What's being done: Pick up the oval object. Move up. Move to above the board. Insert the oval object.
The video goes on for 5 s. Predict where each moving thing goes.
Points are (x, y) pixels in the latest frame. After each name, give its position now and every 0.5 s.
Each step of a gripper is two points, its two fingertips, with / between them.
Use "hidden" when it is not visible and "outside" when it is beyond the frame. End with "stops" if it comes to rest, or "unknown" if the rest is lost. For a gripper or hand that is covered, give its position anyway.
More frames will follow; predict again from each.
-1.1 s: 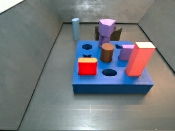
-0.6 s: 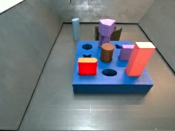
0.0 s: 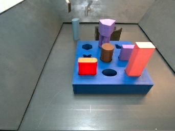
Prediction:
light blue oval peg: (76, 29) (76, 29) (76, 29) (76, 28) (75, 27) (75, 26) (71, 19) (66, 11) (62, 2) hidden hidden
gripper: (86, 16)/(71, 13) (85, 27)/(71, 22) (83, 30)/(70, 25) (79, 29)/(73, 27) (78, 28)/(73, 26) (78, 27)/(72, 25) (78, 18)/(71, 16) (69, 11)/(63, 9) outside outside outside

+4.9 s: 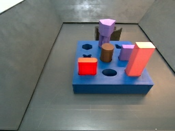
light blue oval peg: hidden hidden hidden hidden hidden (84, 1) (93, 5) (107, 14) (119, 24) (120, 40) (113, 54)
gripper: outside outside outside outside outside outside outside (109, 2)/outside (122, 21)/(118, 15) (123, 45)/(120, 37) (114, 57)/(113, 49)

